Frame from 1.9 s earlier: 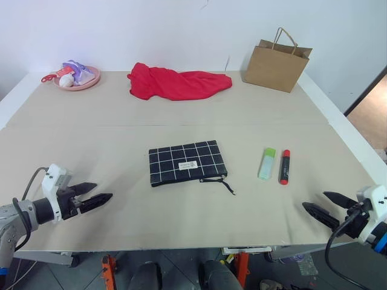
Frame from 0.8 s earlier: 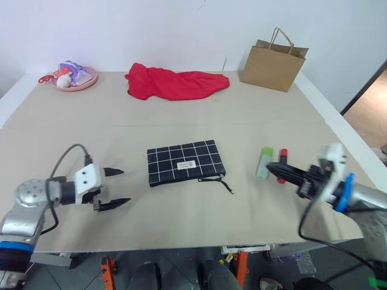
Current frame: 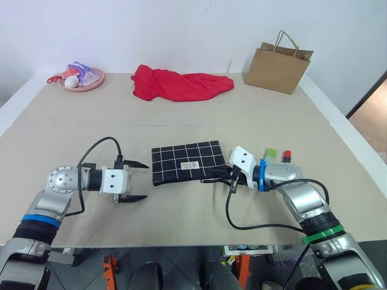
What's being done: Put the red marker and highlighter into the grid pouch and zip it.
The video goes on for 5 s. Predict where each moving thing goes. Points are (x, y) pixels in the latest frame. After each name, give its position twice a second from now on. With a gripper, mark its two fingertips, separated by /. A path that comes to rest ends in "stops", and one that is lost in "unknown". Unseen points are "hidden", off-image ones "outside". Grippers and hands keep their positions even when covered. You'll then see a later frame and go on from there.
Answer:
left gripper: (149, 167)/(148, 196) (155, 153)/(164, 178) (164, 153)/(165, 178) (171, 172)/(171, 183) (172, 181)/(172, 183) (163, 170)/(162, 173) (154, 166)/(154, 169) (152, 172)/(152, 174) (150, 178)/(150, 180) (154, 170)/(154, 181) (162, 162)/(161, 178)
right gripper: (213, 168)/(211, 172) (211, 170)/(209, 174) (210, 170)/(208, 173) (209, 169)/(207, 173) (211, 161)/(205, 172) (212, 154)/(203, 172) (209, 147)/(204, 155) (209, 153)/(205, 159) (209, 160)/(207, 163) stops

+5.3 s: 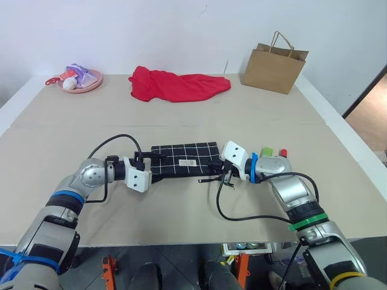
black grid pouch: (186, 159) (185, 154) (184, 146) (186, 141) (186, 140) stops
left gripper: (167, 156)/(165, 177) (165, 158)/(165, 169) (165, 154)/(165, 160) (167, 150)/(167, 155) (168, 150)/(168, 155) stops
right gripper: (209, 162)/(207, 166) (218, 150)/(213, 155) (229, 134)/(221, 142) (231, 137)/(221, 146) (229, 137)/(218, 145) (221, 138)/(209, 146) (215, 142)/(207, 149) (212, 145)/(206, 151) (218, 142)/(209, 148) (211, 139)/(207, 142) (193, 146)/(190, 149)

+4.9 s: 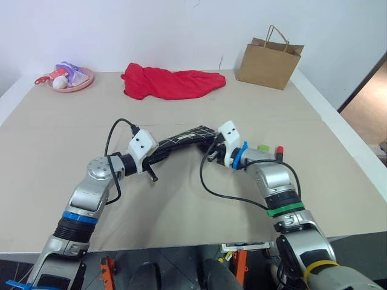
black grid pouch: (186, 138) (187, 139) (190, 141) (193, 143) (191, 154) (192, 155) (192, 156) (193, 156) (194, 156) stops
red and black marker: (279, 164) (279, 164) (279, 164) (279, 164) (279, 164) (280, 164) (284, 165) (276, 162) (254, 156) (245, 163) (243, 166)
left gripper: (170, 150)/(171, 155) (170, 150)/(171, 155) (171, 150)/(172, 155) (173, 153)/(173, 158) (170, 165)/(170, 170) (171, 167)/(172, 172) (171, 167)/(172, 172) (171, 167)/(172, 172) stops
right gripper: (200, 143)/(197, 146) (183, 149)/(181, 152) (180, 155)/(178, 162) (223, 168)/(217, 187) (283, 158)/(278, 162) (277, 158)/(270, 160) (280, 165)/(272, 168) (279, 165)/(271, 170) (265, 158)/(258, 166) (258, 162)/(253, 173) (256, 164)/(252, 174)

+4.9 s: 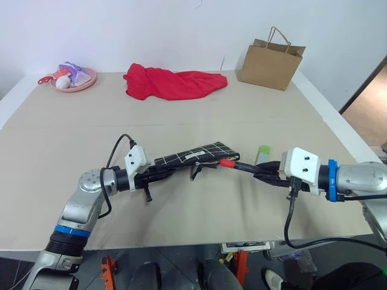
red and black marker: (243, 167) (241, 163) (206, 163) (203, 159) hidden hidden hidden hidden hidden hidden hidden
green highlighter: (262, 161) (262, 161) (262, 161) hidden (264, 162) (264, 159) (261, 160) (258, 159) (256, 160) (252, 160) (248, 160)
right gripper: (256, 165)/(253, 175) (253, 161)/(250, 171) (212, 163)/(210, 170) (206, 153)/(205, 174) (262, 137)/(253, 156) (269, 167)/(254, 172) (259, 166)/(245, 167) (256, 164)/(242, 166) (253, 163)/(241, 164) (256, 161)/(246, 167) (258, 160)/(251, 171)

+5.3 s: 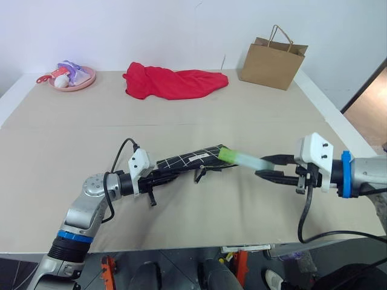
black grid pouch: (199, 159) (199, 159) (198, 159) (198, 160) (198, 160) (198, 161) (196, 160) (192, 159) (190, 157) (192, 156) (196, 156)
green highlighter: (246, 160) (247, 169) (249, 171) (248, 172) (246, 173) (245, 173) (234, 171) (216, 168) (207, 162) (207, 157) (208, 156)
right gripper: (260, 159)/(255, 173) (261, 167)/(256, 181) (262, 169)/(257, 182) (260, 169)/(256, 183) (259, 171)/(255, 184) (258, 172)/(254, 185) (248, 168)/(244, 181) (229, 162)/(226, 176) (213, 157)/(210, 169) (223, 148)/(218, 162) (236, 155)/(226, 172)

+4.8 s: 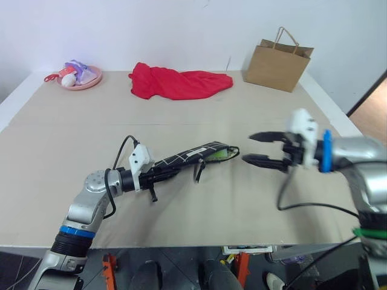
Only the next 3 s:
black grid pouch: (195, 156) (196, 156) (196, 153) (196, 155) (198, 155) (200, 159) (205, 172)
left gripper: (180, 167)/(180, 172) (179, 163)/(180, 168) (180, 162)/(181, 167) (180, 162)/(181, 167) (180, 164)/(180, 169) (180, 166)/(181, 173) (179, 172)/(183, 185)
right gripper: (249, 137)/(241, 158) (218, 170)/(208, 183) (199, 158)/(192, 168) (209, 159)/(207, 163) (244, 158)/(240, 163) (249, 166)/(239, 179) (271, 170)/(264, 186)

